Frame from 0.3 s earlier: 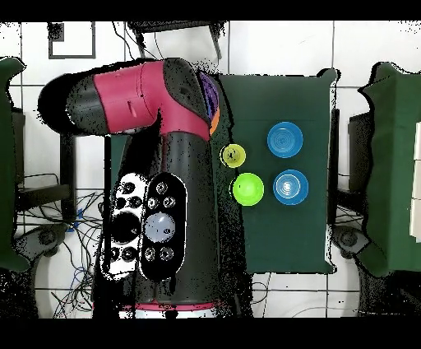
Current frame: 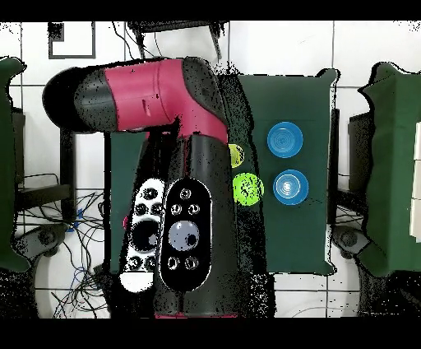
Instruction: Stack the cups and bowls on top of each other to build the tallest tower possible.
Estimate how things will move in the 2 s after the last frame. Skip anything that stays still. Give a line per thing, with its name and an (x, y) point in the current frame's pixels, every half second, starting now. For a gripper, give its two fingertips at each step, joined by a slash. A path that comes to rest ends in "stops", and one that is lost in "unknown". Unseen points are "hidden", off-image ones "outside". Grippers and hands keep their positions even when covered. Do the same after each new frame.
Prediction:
gripper: (161, 84)/(178, 90) (163, 107)/(179, 114) (156, 132)/(172, 137) (147, 157)/(162, 161) (153, 163)/(168, 167)

